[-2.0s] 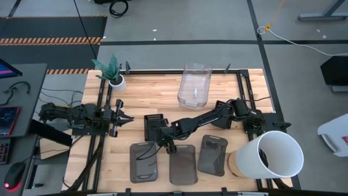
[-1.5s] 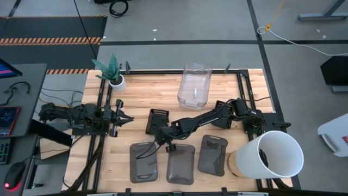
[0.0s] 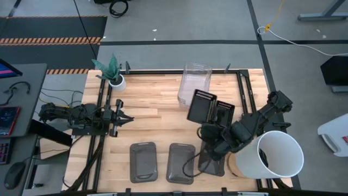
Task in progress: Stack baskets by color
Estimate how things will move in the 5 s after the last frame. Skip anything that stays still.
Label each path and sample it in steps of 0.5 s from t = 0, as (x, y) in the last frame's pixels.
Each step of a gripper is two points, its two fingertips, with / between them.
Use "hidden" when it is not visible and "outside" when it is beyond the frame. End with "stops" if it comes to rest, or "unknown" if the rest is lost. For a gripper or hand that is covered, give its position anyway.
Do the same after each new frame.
black slotted basket: (202, 107) (217, 109) (220, 108) (219, 109) (223, 113) (222, 113) (222, 113) (224, 110) stops
robot's right gripper: (203, 124)/(203, 124) (219, 124)/(219, 123) (221, 124)/(221, 124) (218, 118)/(218, 118) (225, 121)/(225, 121) (223, 122)/(223, 121) (224, 122)/(224, 122) (225, 121)/(225, 119) (223, 120)/(224, 115) (211, 133)/(212, 128) (211, 139)/(211, 131)

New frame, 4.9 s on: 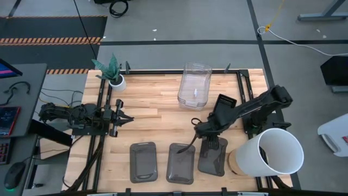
translucent gray basket: (213, 155) (213, 155) (213, 155) (206, 157) (193, 161) (186, 162) (185, 161) stops
robot's right gripper: (210, 139)/(211, 131) (212, 140)/(212, 134) (214, 137)/(214, 137) (210, 137)/(210, 137) (192, 141)/(192, 141) (182, 142)/(182, 142) (184, 142)/(184, 142) (183, 141)/(183, 138) (173, 142)/(172, 137) (150, 141)/(149, 135) (141, 143)/(140, 135)

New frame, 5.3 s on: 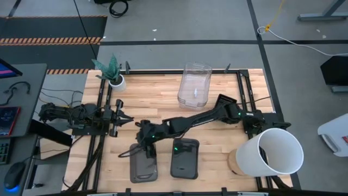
translucent gray basket: (144, 162) (144, 161) (145, 161) (146, 160) (150, 159) (158, 157) (171, 155) (183, 154) (185, 157) stops
robot's right gripper: (137, 147)/(136, 139) (140, 149)/(138, 139) (144, 147)/(143, 139) (145, 142)/(145, 142) (146, 140)/(146, 140) (153, 140)/(153, 140) (173, 137)/(173, 137) (185, 133)/(185, 133) (186, 136)/(186, 136) (186, 140)/(186, 139) (184, 142)/(184, 139)

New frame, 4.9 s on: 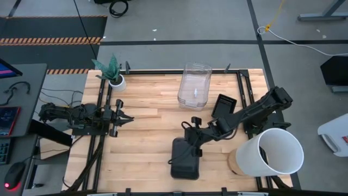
robot's right gripper: (185, 141)/(185, 138) (184, 140)/(184, 140) (184, 142)/(184, 140) (183, 143)/(183, 137) (191, 136)/(191, 130) (205, 128)/(205, 125) (209, 122)/(209, 121) (213, 119)/(213, 119) (215, 119)/(215, 119) stops

